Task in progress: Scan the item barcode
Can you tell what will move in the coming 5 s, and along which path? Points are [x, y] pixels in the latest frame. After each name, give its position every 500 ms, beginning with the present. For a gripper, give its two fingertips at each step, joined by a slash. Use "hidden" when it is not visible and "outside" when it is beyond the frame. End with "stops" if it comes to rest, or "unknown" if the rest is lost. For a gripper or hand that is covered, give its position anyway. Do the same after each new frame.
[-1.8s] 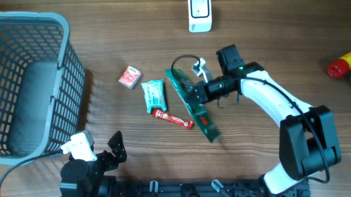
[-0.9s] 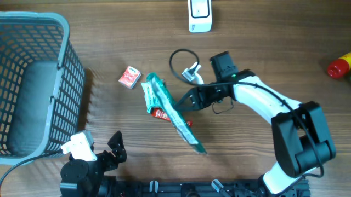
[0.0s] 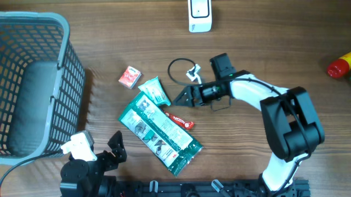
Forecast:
large green glove pouch: [160, 134] [156, 141] [156, 141] [156, 141] [155, 141] [169, 113] [179, 95] [178, 104] [167, 118] [169, 117] [175, 114]
small light teal packet: [155, 92] [155, 94] [155, 94] [155, 94] [155, 94] hidden hidden [169, 76] stops
red coffee stick sachet: [173, 119] [173, 119] [173, 119] [173, 119] hidden hidden hidden hidden [191, 107] [192, 106] [196, 105]
robot's right gripper: [175, 103]/[185, 103] [164, 131]/[175, 122] [169, 137]/[187, 122] [168, 137]/[187, 122] [170, 141]/[176, 136] [198, 117]/[198, 117] [198, 97]/[198, 97] [193, 103]/[209, 97] [175, 108]/[194, 94] [171, 125]/[187, 108] [175, 121]/[192, 105]

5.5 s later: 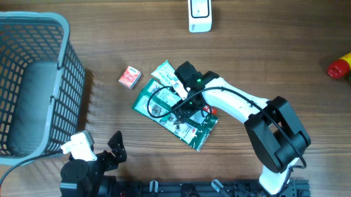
large green glove pouch: [175, 114] [177, 122] [179, 129] [182, 123] [182, 122] [178, 115] [178, 100] [178, 93] [177, 89] [177, 62] [179, 45]
red coffee stick sachet: [196, 105] [199, 114] [202, 121] [224, 106] [224, 106] hidden hidden hidden [224, 106] stops
robot's right gripper: [178, 118]/[195, 104] [182, 129]/[197, 117] [178, 134]/[198, 121] [191, 107]/[214, 98] [183, 133]/[201, 118] [191, 122]/[191, 121] [196, 91]/[197, 90] [199, 106]/[200, 105] [189, 114]/[189, 113] [187, 70]/[187, 70] [200, 42]/[199, 42]

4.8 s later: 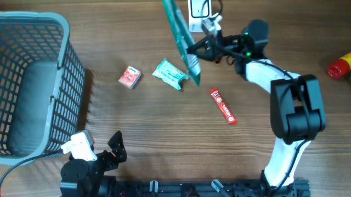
large green glove pouch: [182, 37] [172, 60] [163, 83] [181, 84] [181, 88] [156, 101] [156, 112] [156, 112] [156, 117] [153, 125] [162, 121]
robot's right gripper: [189, 53]/[189, 53] [179, 72]/[178, 72] [163, 92]/[163, 92] [193, 93]/[194, 93] [189, 101]/[190, 101] [166, 110]/[169, 107] [153, 113]/[170, 94] [157, 111]/[169, 98] [155, 114]/[167, 103] [149, 110]/[161, 104] [164, 121]/[164, 121]

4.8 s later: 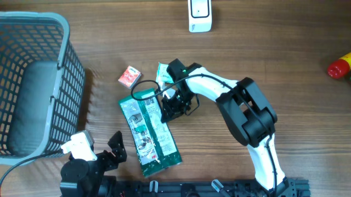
large green glove pouch: [150, 132] [182, 106] [201, 81] [195, 94] [191, 105] [191, 108] [184, 105] [174, 95] [166, 87] [182, 83] [206, 77]
red coffee stick sachet: hidden [224, 106] [224, 106] [230, 105] stops
robot's right gripper: [163, 122]/[163, 122] [190, 94]/[190, 94] [206, 73]/[206, 72] [169, 106]/[169, 106] [171, 103]/[192, 90] [175, 120]/[196, 108] [184, 129]/[184, 129] [165, 111]/[165, 111] [153, 92]/[152, 91] [161, 87]/[161, 87] [206, 86]/[207, 87]

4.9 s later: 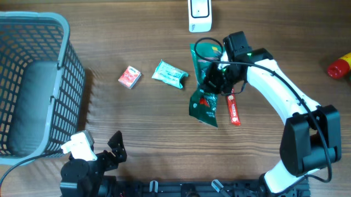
large green glove pouch: [206, 84] [207, 49] [199, 28] [275, 25] [309, 43] [321, 50] stops
red coffee stick sachet: [232, 105] [232, 105] [232, 105] [232, 105] [232, 105] [232, 105] [231, 105] [216, 108] [190, 115] [185, 106] [180, 91]
robot's right gripper: [201, 88]/[202, 88] [204, 51]/[205, 51] [194, 31]/[195, 31] [278, 15]/[278, 16] [317, 24]/[332, 46] [226, 65]/[249, 72] [224, 105]/[237, 105] [225, 106]/[225, 106] [186, 111]/[187, 111] [189, 105]/[189, 105] [174, 84]/[180, 82]

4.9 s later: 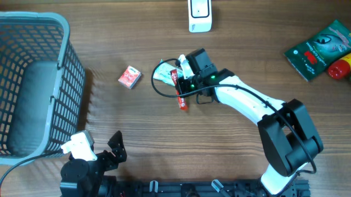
red coffee stick sachet: [179, 90] [184, 96] [181, 102] [177, 108] [164, 107] [156, 104] [155, 99] [157, 97] [175, 92] [191, 94] [206, 99]
robot's right gripper: [176, 86]/[177, 86] [175, 93]/[199, 91] [178, 99]/[193, 103] [183, 111]/[183, 111] [163, 113]/[163, 113] [160, 113]/[160, 113] [156, 101]/[156, 101] [156, 100]/[156, 101] [174, 87]/[175, 87] [193, 93]/[193, 93] [205, 99]/[205, 99]

